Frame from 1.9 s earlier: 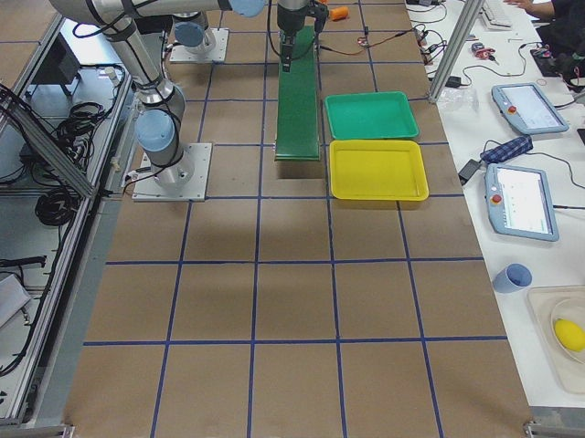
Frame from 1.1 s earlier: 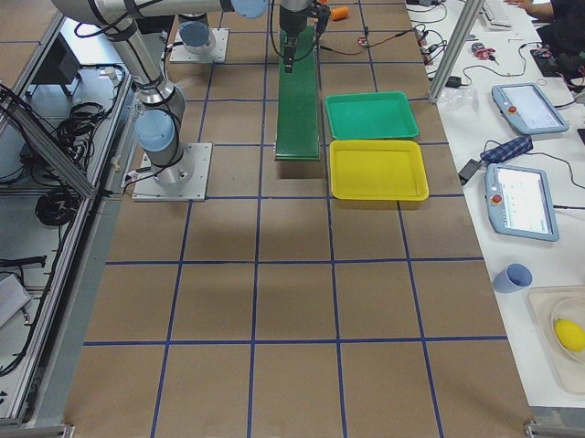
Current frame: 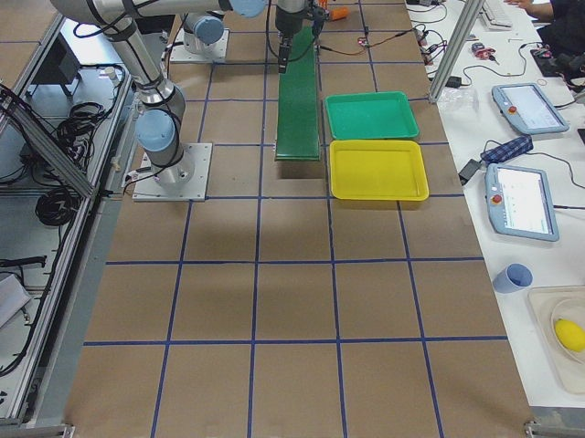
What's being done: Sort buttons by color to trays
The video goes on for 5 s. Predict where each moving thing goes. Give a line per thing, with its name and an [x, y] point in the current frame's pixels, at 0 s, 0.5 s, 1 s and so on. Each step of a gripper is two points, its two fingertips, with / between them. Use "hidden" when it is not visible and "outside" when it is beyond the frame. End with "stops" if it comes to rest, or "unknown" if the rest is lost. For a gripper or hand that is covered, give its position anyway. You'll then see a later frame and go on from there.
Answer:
plain orange cylinder: [338, 14] [338, 14] [338, 14] [338, 14] [338, 14] [338, 14] [338, 14] [338, 14] [338, 15] [332, 9] [326, 3]
robot's left gripper: outside/[335, 2] [347, 6]/[333, 11] [342, 7]/[330, 12] [339, 8]/[329, 13] [342, 7]/[332, 12] [343, 7]/[332, 12] [344, 10]/[333, 14] [344, 11]/[333, 15] [345, 12]/[333, 16] [346, 10]/[334, 14] outside/[328, 2]

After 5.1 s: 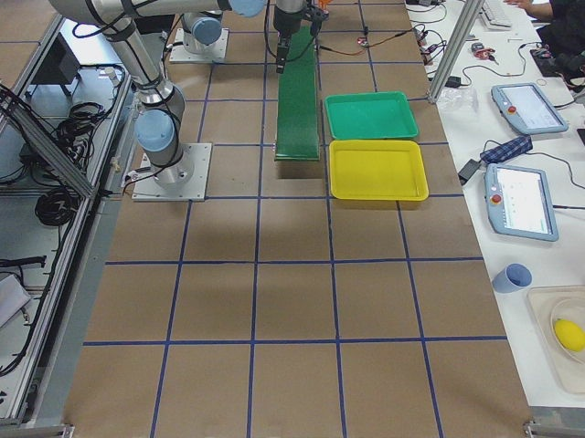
plain orange cylinder: [324, 2] hidden hidden [301, 26] [301, 30] [300, 34] [299, 38] [299, 41] [299, 43] stops
robot's left gripper: outside outside [304, 6]/[307, 15] [299, 21]/[301, 30] [297, 28]/[298, 37] [298, 23]/[299, 32] [305, 7]/[308, 14] outside outside outside/[327, 3] [326, 4]/[327, 9]

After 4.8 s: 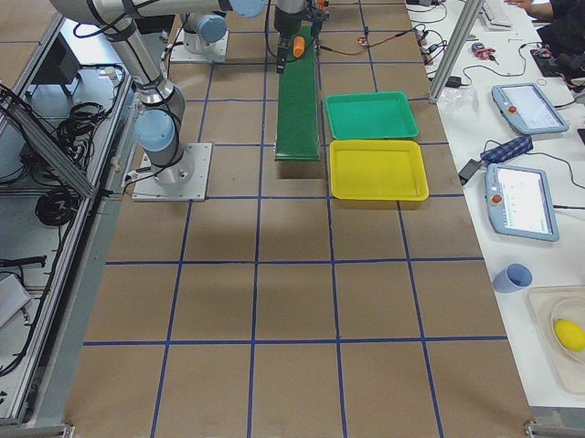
plain orange cylinder: [299, 47] [299, 49] [299, 52] [299, 56] [299, 58] [299, 61] [299, 64] [298, 68] [298, 71] [298, 74] [298, 78]
orange cylinder with white print: [320, 4] [320, 4] [320, 4] [320, 4] hidden hidden hidden hidden [298, 37] [298, 42] [297, 48]
robot's left gripper: [327, 3]/[327, 8] [325, 1]/[325, 6] [322, 0]/[323, 7] [321, 1]/[322, 4] outside [303, 2]/[303, 5] [300, 16]/[300, 20] [299, 24]/[298, 29] [298, 25]/[297, 35] [298, 33]/[298, 43] [304, 36]/[306, 43]

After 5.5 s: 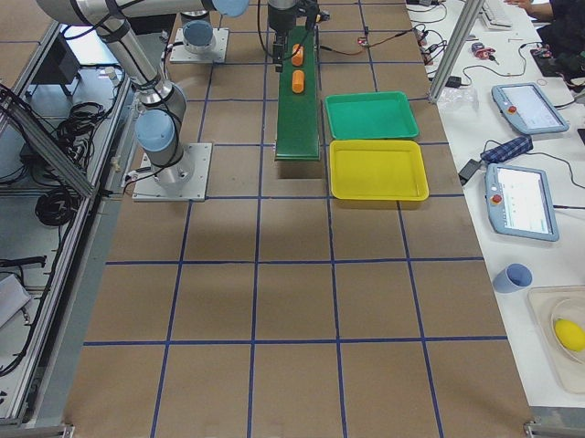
plain orange cylinder: [298, 81] [298, 85] [298, 88] [298, 91] [298, 95] [298, 98] [298, 101] [298, 105] [298, 108] [298, 112] [298, 115]
orange cylinder with white print: [297, 55] [298, 58] [298, 61] [298, 64] [298, 67] [298, 70] [298, 73] [298, 76] [298, 78] [298, 82] [298, 85]
robot's left gripper: [311, 14]/[313, 19] outside/[318, 1] [319, 1]/[326, 8] [322, 11]/[329, 19] [321, 15]/[326, 22] [316, 9]/[317, 13] [312, 18]/[311, 21] [305, 35]/[303, 39] [308, 27]/[305, 36] outside/[317, 1] outside

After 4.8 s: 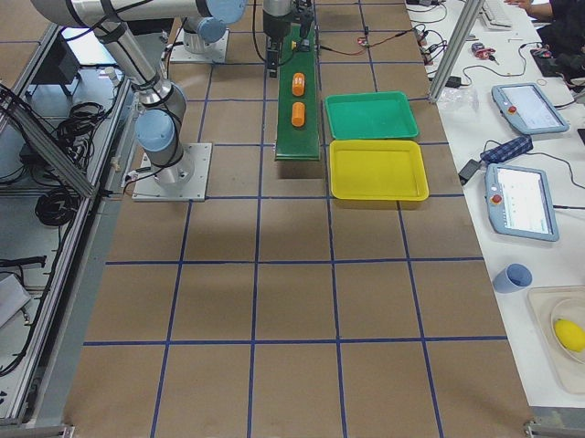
plain orange cylinder: [298, 114] [298, 117] [298, 121] [298, 125] [298, 128] [298, 132] [298, 136] [298, 139] [298, 143] [299, 146] [299, 152]
orange cylinder with white print: [298, 84] [298, 87] [298, 91] [298, 93] [298, 96] [298, 100] [298, 103] [298, 106] [298, 109] [299, 113] [299, 117]
yellow push button: [300, 46] [300, 48] [300, 51] [300, 53] [301, 56] [301, 59] [301, 62] [301, 65] [301, 68] [301, 70] [301, 73]
robot's left gripper: outside outside outside/[308, 3] [308, 2]/[306, 7] outside [305, 3]/[305, 6] [298, 21]/[298, 24] [298, 27]/[299, 30] [299, 21]/[302, 28] outside/[308, 6] outside/[304, 3]

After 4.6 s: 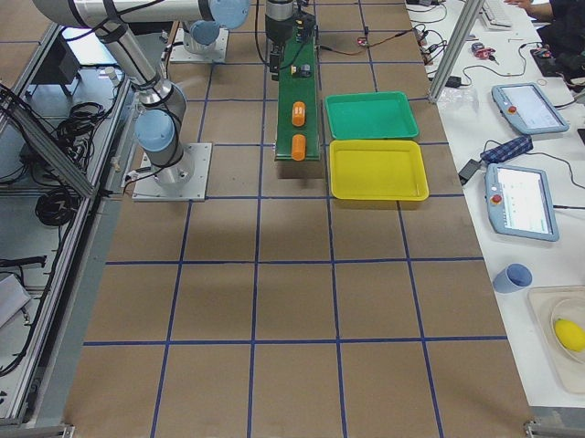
plain orange cylinder: [299, 147] [299, 153] [296, 176] [293, 195] stops
orange cylinder with white print: [299, 113] [299, 117] [299, 121] [299, 125] [299, 128] [299, 131] [299, 135] [299, 139] [299, 144] [295, 152] [287, 166]
yellow push button: [301, 70] [301, 74] [300, 77] [300, 80] [300, 83] [300, 86] [306, 91] [318, 100] [331, 108] [341, 121] [349, 140]
robot's left gripper: outside/[307, 3] outside/[304, 5] [298, 8]/[303, 15] [297, 14]/[300, 20] [297, 9]/[299, 13] [308, 16]/[308, 20] [305, 26]/[304, 30] [300, 29]/[299, 33] [306, 1]/[307, 9] outside outside/[301, 1]
robot's right gripper: [280, 63]/[276, 80] [286, 69]/[281, 86] [296, 77]/[293, 94] [307, 77]/[307, 93] [312, 75]/[312, 91] [311, 75]/[311, 91] [308, 84]/[308, 98] [306, 91]/[306, 97] [327, 93]/[326, 100] [354, 121]/[355, 128] [362, 145]/[364, 151]

